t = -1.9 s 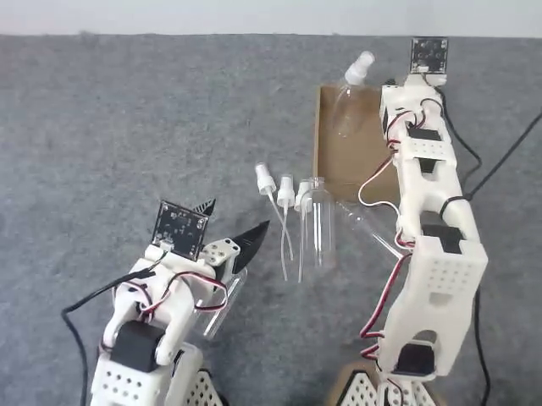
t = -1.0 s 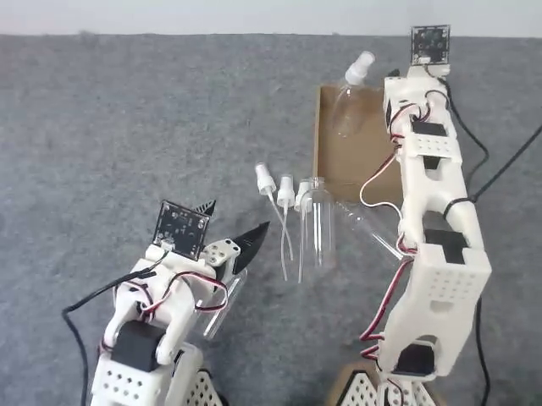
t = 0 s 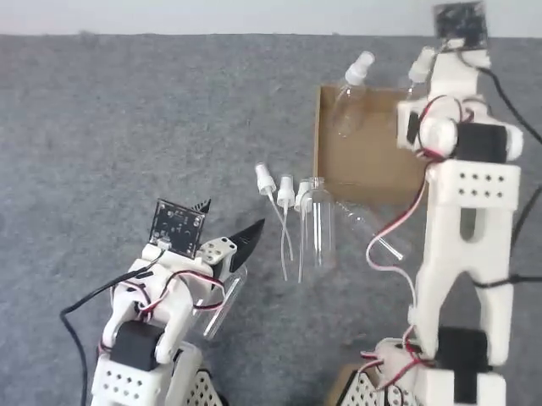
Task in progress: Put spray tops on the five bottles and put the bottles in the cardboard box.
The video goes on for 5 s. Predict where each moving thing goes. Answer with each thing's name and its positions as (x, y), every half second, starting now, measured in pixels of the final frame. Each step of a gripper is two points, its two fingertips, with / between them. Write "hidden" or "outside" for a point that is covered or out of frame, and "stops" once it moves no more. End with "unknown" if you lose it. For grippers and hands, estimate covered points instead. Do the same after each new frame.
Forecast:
clear plastic bottle: (373, 233) hidden hidden hidden (442, 259) (491, 266) (501, 259) (504, 256) stops
white spray top with tube: (271, 199) (271, 199) (271, 199) (271, 199) (271, 199) (271, 199) (271, 199) (266, 201) (251, 199) (235, 189) (204, 225)
white spray top with tube: (285, 212) (285, 212) (285, 212) (285, 212) (285, 212) (285, 212) (285, 212) (283, 212) (271, 212) stops
left gripper: (210, 199)/(264, 218) (209, 199)/(264, 218) (209, 199)/(264, 218) (207, 199)/(260, 216) (202, 198)/(248, 211) (203, 179)/(250, 186) (219, 176)/(256, 179) (239, 180)/(265, 182) (248, 177)/(262, 180) (239, 167)/(252, 173) (208, 205)/(222, 211)
right gripper: (417, 105)/(460, 107) (375, 188)/(412, 175) (352, 240)/(383, 220) (377, 250)/(404, 234) (430, 267)/(460, 257) (477, 277)/(507, 274) (487, 269)/(518, 266) stops

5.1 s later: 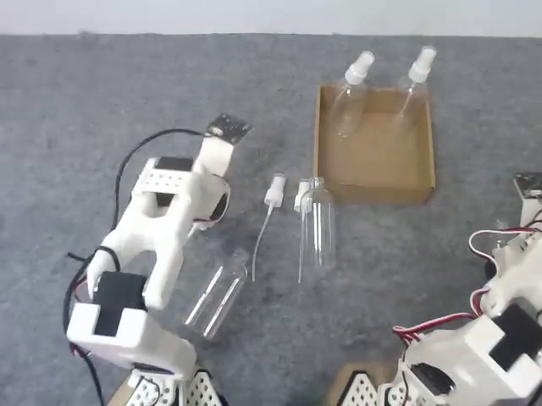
clear plastic bottle: (505, 255) (505, 255) (505, 255) (510, 262) (493, 247) (493, 237) hidden hidden hidden hidden (292, 203)
white spray top with tube: (197, 232) (201, 242) (194, 229) hidden hidden hidden hidden hidden hidden hidden (159, 162)
left gripper: (202, 213)/(216, 219) (204, 216)/(218, 221) (197, 208)/(212, 214) (186, 225)/(202, 229) (188, 231)/(203, 236) (188, 231)/(203, 236) (189, 232)/(204, 237) (189, 232)/(204, 237) (188, 231)/(203, 236) (185, 201)/(202, 204) (144, 131)/(173, 129)
right gripper: (489, 266)/(521, 262) (489, 266)/(521, 262) (489, 266)/(521, 262) (493, 257)/(523, 255) (475, 244)/(507, 244) (469, 239)/(502, 239) (459, 246)/(492, 244) (461, 245)/(494, 243) (475, 223)/(508, 222) (404, 201)/(440, 194) (277, 213)/(305, 189)

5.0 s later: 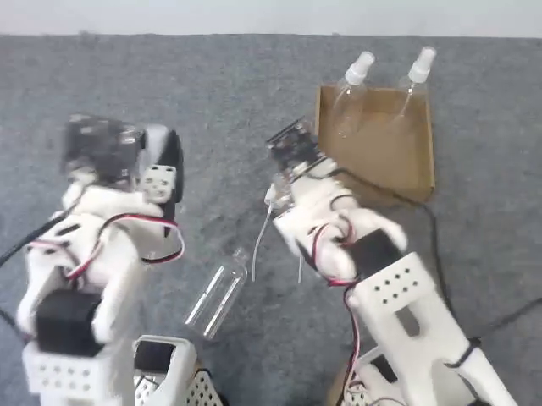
clear plastic bottle: (292, 203) (262, 222) (238, 238) (239, 241) (242, 240) (251, 239) (253, 239) (254, 239) (254, 239) (256, 240) (261, 225)
white spray top with tube: (159, 162) (159, 139) (162, 121) (178, 130) (201, 154) (226, 189) (235, 202) (237, 203) (238, 205) (243, 212) (248, 189)
left gripper: (144, 131)/(173, 129) (133, 102)/(162, 96) (128, 79)/(157, 69) (148, 90)/(175, 80) (175, 117)/(201, 110) (202, 154)/(228, 151) (213, 172)/(242, 173) (206, 171)/(243, 173) (171, 145)/(213, 147) (181, 156)/(220, 161) (170, 160)/(212, 164)
right gripper: (277, 213)/(305, 189) (242, 231)/(270, 204) (215, 245)/(243, 215) (217, 244)/(245, 215) (220, 243)/(247, 213) (227, 241)/(254, 209) (228, 240)/(255, 210) (227, 237)/(257, 209) (227, 235)/(257, 210) (230, 236)/(260, 211) (235, 219)/(269, 198)

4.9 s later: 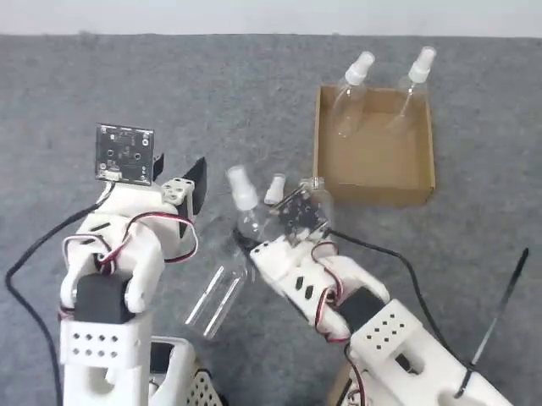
clear plastic bottle: (260, 234) (265, 186) (263, 170) (278, 179) (329, 167) (373, 152) hidden hidden hidden hidden (350, 142)
white spray top with tube: (246, 200) (255, 144) (250, 127) (273, 138) hidden hidden (383, 103) (374, 112) (372, 113) (367, 107) hidden
left gripper: (163, 153)/(204, 156) (194, 185)/(242, 196) (217, 197)/(271, 221) (222, 197)/(277, 222) (223, 198)/(279, 223) (223, 200)/(280, 225) (223, 202)/(279, 228) stops
right gripper: (235, 230)/(268, 208) (239, 174)/(275, 156) (236, 162)/(272, 143) (249, 173)/(285, 154) (304, 153)/(341, 140) (349, 129)/(387, 123) (345, 129)/(381, 125) (341, 134)/(375, 130) (339, 135)/(374, 131) (333, 130)/(373, 125) (335, 101)/(377, 96)

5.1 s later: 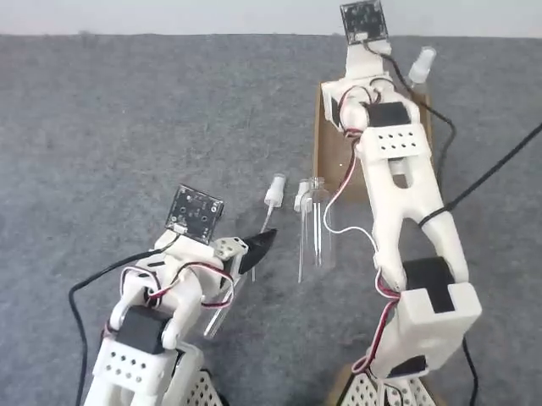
clear plastic bottle: (318, 225) (318, 225) (318, 225) (318, 225) (318, 225) (305, 227) (301, 230) (286, 237) (277, 241) hidden (327, 212)
left gripper: (222, 202)/(277, 228) (218, 200)/(273, 226) (196, 209)/(247, 226) (175, 217)/(221, 227) (163, 222)/(207, 226) (163, 222)/(207, 227) (163, 222)/(207, 227) (163, 222)/(207, 227) (163, 222)/(207, 227) (163, 221)/(206, 226) (169, 212)/(212, 218)
right gripper: (335, 95)/(379, 90) (350, 97)/(395, 91) (345, 139)/(388, 129) (339, 181)/(382, 167) (309, 217)/(349, 197) (290, 238)/(322, 217) (291, 244)/(317, 223) (277, 253)/(300, 229) (272, 259)/(293, 233) (272, 260)/(293, 234) (319, 232)/(345, 208)

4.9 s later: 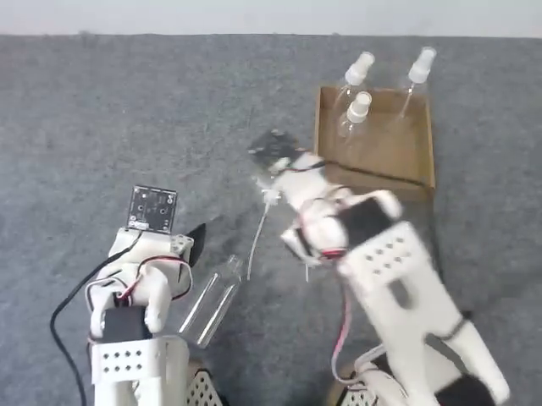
clear plastic bottle: (298, 211) (442, 214) (512, 247) (520, 253) (519, 252) (519, 252) hidden hidden hidden hidden hidden
white spray top with tube: (265, 211) (265, 211) (265, 211) (265, 211) (257, 205) (224, 173) hidden hidden hidden hidden hidden
left gripper: (162, 218)/(205, 222) (200, 186)/(239, 198) (243, 179)/(277, 192) (260, 185)/(282, 193) (262, 180)/(277, 187) (237, 132)/(254, 138) (220, 147)/(239, 152) (208, 180)/(226, 185) (196, 212)/(213, 217) stops
right gripper: (290, 231)/(315, 205) (431, 235)/(463, 219) (496, 266)/(528, 256) (505, 273)/(537, 265) (505, 272)/(537, 265) (504, 272)/(536, 265) (502, 262)/(534, 258) (500, 248)/(531, 251) (497, 235)/(528, 243) (499, 239)/(528, 251) (500, 243)/(528, 258)

